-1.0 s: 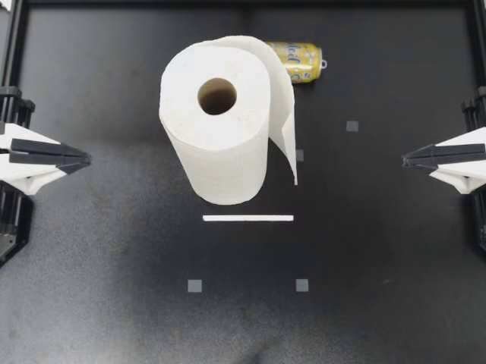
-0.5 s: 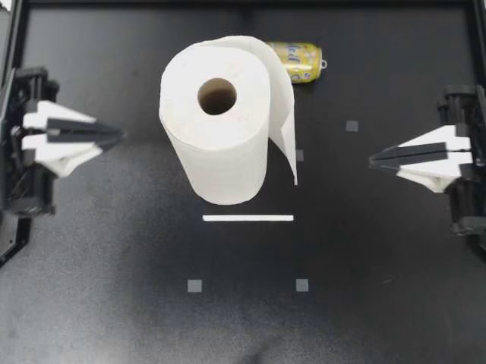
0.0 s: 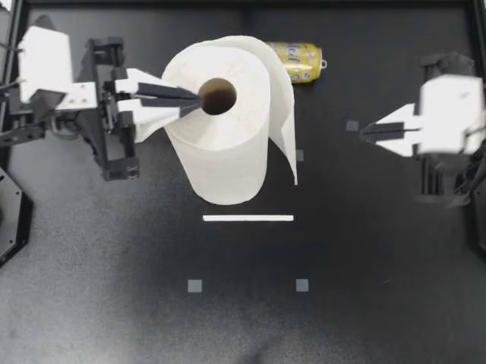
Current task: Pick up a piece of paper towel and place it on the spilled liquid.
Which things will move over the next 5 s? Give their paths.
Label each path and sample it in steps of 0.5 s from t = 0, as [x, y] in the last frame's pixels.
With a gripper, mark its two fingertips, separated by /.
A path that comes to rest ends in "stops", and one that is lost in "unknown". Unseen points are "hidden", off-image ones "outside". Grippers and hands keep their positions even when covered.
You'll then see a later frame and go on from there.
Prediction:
white paper towel sheet: [270, 105] [270, 105] [271, 105] [273, 102] [278, 101] [279, 107] [305, 122] [344, 125] [357, 123] [357, 106] [356, 96]
left gripper: [201, 97]/[201, 102] [201, 93]/[201, 97] [201, 93]/[201, 97] [201, 93]/[201, 97] [201, 92]/[201, 97] [199, 92]/[199, 96] [197, 90]/[197, 94] [196, 89]/[196, 94] [193, 89]/[193, 93] stops
right gripper: [361, 136]/[361, 131] [345, 144]/[349, 140] [290, 187]/[322, 154] [279, 138]/[328, 116] [280, 104]/[312, 87] [290, 104]/[301, 99] [331, 111]/[341, 110] [391, 104]/[401, 104] [408, 86]/[417, 84] [383, 67]/[389, 62] [366, 58]/[373, 52]

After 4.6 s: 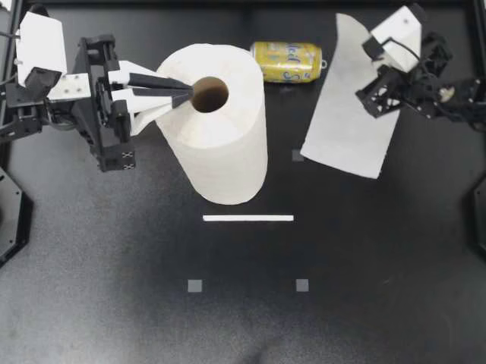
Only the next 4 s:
white paper towel sheet: [357, 102] [356, 94] [355, 87] stops
left gripper: [192, 88]/[192, 93] [193, 87]/[193, 92] [194, 86]/[194, 91] [190, 83]/[190, 88] [184, 93]/[184, 99] [174, 126]/[174, 131] [172, 133]/[172, 138] [170, 133]/[170, 138] [168, 130]/[168, 136]
right gripper: [376, 63]/[382, 58] [363, 56]/[370, 50] [351, 50]/[358, 43] [350, 37]/[353, 30] [349, 57]/[348, 50] [344, 129]/[344, 121] [349, 147]/[349, 139] [350, 146]/[350, 138] [352, 142]/[352, 134]

